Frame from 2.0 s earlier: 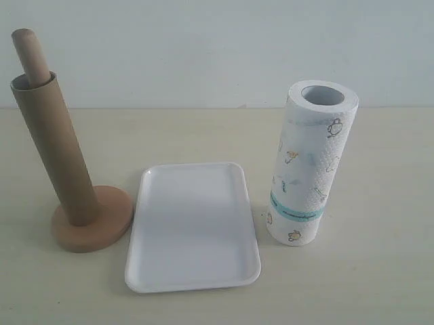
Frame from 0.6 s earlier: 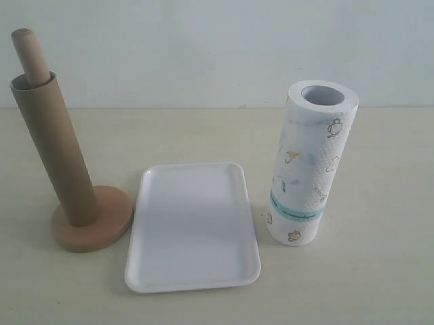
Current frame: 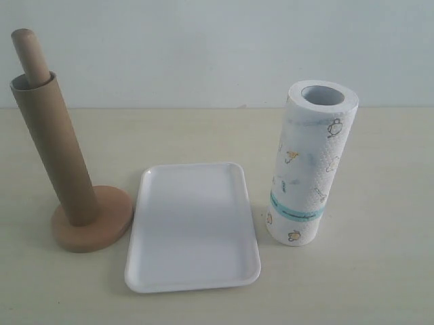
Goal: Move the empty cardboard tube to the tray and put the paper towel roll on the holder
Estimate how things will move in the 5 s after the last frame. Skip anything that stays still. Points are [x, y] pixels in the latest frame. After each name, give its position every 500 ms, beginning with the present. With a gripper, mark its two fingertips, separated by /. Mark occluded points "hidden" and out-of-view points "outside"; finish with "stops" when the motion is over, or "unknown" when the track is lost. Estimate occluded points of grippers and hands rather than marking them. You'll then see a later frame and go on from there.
brown cardboard tube: [57, 149] [57, 149] [57, 149] [57, 149] [57, 149] [57, 149] [56, 146] [48, 126] [19, 35] [32, 8] [83, 15]
robot's left gripper: outside outside outside [16, 136]/[19, 136] [16, 144]/[60, 155] [32, 152]/[89, 164] [53, 154]/[98, 163] [53, 137]/[83, 142] outside outside outside

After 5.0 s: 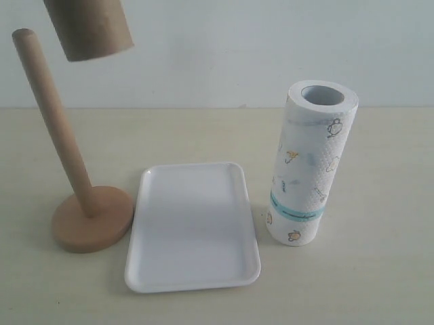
brown cardboard tube: [83, 15] [125, 20] [205, 37] [220, 97] [196, 134] [200, 174] [200, 191] [196, 202] [190, 209] [200, 218] [215, 220]
robot's left gripper: outside outside outside [221, 102]/[248, 94] [194, 140]/[221, 131] [195, 178]/[221, 171] [195, 197]/[221, 190] [192, 198]/[219, 191] [188, 209]/[214, 201] [191, 211]/[219, 201] [196, 212]/[224, 201]

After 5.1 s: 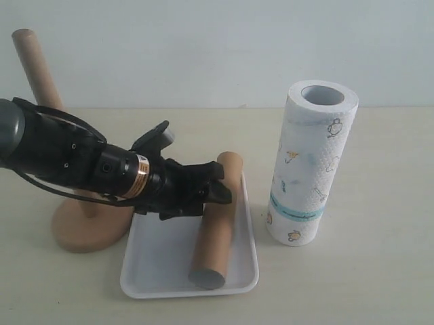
robot's left gripper: [204, 208]/[231, 196] [213, 163]/[241, 156] [217, 122]/[219, 122] [158, 143]/[159, 143] [120, 131]/[120, 133] [115, 129]/[115, 130] outside outside outside outside outside

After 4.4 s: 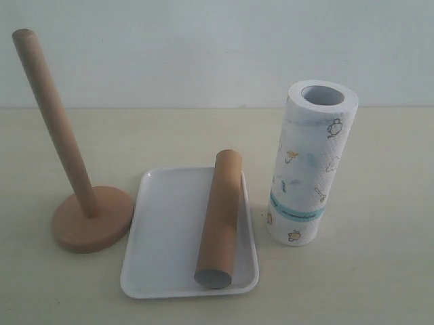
robot's right gripper: outside outside outside outside outside outside outside outside outside outside [375, 170]/[377, 169]

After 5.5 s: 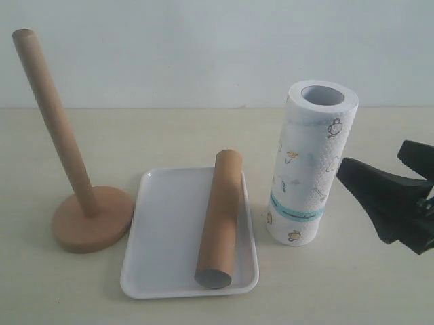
printed paper towel roll: [310, 162] [310, 162] [310, 162] [302, 160] [303, 160] [308, 156] [309, 155] [325, 58] [220, 20] [124, 20] [28, 20]
robot's right gripper: [343, 165]/[400, 146] [326, 149]/[375, 140] [306, 152]/[352, 140] [273, 165]/[322, 146] [277, 156]/[323, 139] [284, 151]/[322, 142] [284, 147]/[322, 136] [314, 19]/[363, 7] outside outside outside

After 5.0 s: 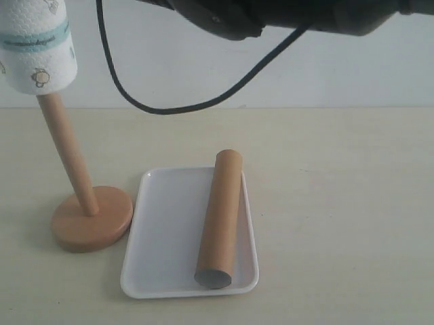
brown cardboard tube: [220, 219] [220, 219] [222, 219] [229, 219] stops
printed paper towel roll: [28, 20] [60, 62] [62, 114] [79, 145] [82, 146] stops
white rectangular tray: [190, 232] [190, 232] [191, 232] [199, 231] stops
wooden paper towel holder: [73, 161] [79, 156] [78, 159] [86, 160] stops
robot's right gripper: outside [17, 30]/[78, 16] [29, 104]/[85, 87] [31, 120]/[97, 98] [18, 89]/[91, 65] outside [183, 104]/[214, 83] [211, 221]/[211, 220] [186, 204]/[186, 204] [228, 297]/[228, 297] outside

